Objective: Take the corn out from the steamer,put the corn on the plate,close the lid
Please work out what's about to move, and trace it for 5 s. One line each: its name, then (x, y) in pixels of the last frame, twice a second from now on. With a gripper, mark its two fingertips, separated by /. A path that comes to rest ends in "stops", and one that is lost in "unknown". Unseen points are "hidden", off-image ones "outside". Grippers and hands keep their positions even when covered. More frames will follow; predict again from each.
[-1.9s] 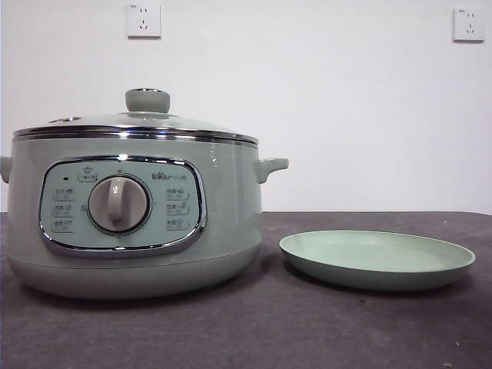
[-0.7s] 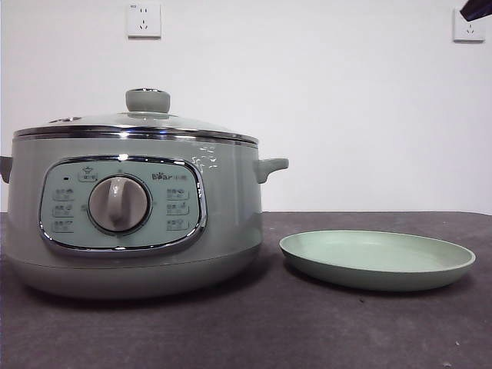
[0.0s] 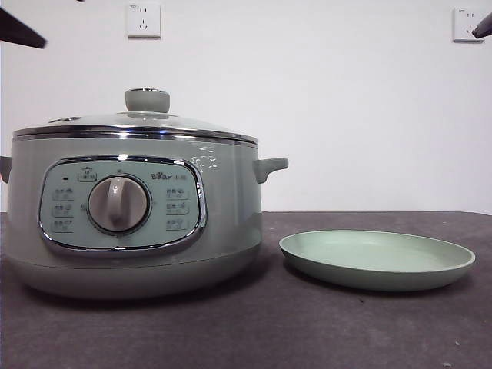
glass steamer lid: (136, 122) (136, 122) (136, 122) (134, 119) (124, 104) (116, 15) hidden hidden hidden (106, 0) (103, 0)
yellow corn cob: hidden hidden hidden hidden hidden hidden hidden hidden (255, 58) (364, 83) (364, 212)
left gripper: (45, 45)/(81, 0) (106, 60)/(150, 32) (129, 111)/(176, 98) (128, 106)/(166, 101) (118, 86)/(156, 81) outside outside outside outside outside outside
right gripper: (472, 33)/(477, 38) (472, 33)/(477, 38) (472, 33)/(477, 38) (466, 32)/(470, 36) (439, 26)/(443, 30) (305, 11)/(337, 55) (161, 92)/(209, 112) (139, 165)/(179, 172) (211, 96)/(246, 89) (340, 94)/(370, 76) (342, 217)/(370, 208)

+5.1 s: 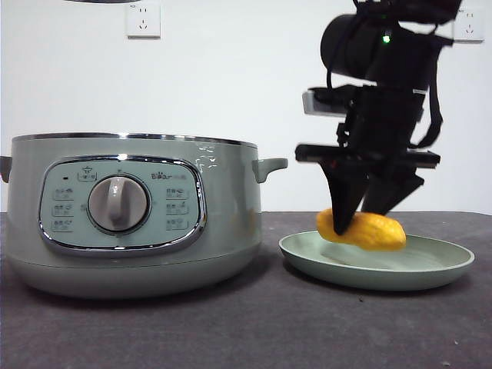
glass steamer lid: (102, 0) (102, 0) (96, 0) (93, 17) (113, 59) (134, 100) (145, 118) (134, 122) stops
yellow corn cob: (361, 230) (376, 233) (386, 243) (388, 249) stops
left gripper: outside outside outside outside (112, 40)/(151, 38) (133, 77)/(169, 76) (139, 105)/(176, 101) (129, 109)/(167, 107) (121, 104)/(163, 99) (78, 25)/(117, 12) outside
right gripper: (340, 234)/(367, 226) (355, 236)/(381, 227) (361, 239)/(394, 234) (366, 231)/(404, 231) (373, 148)/(410, 152) (390, 66)/(428, 74) (395, 52)/(432, 62) (396, 53)/(434, 62) (397, 53)/(433, 62) (408, 60)/(435, 68) (447, 88)/(451, 94)

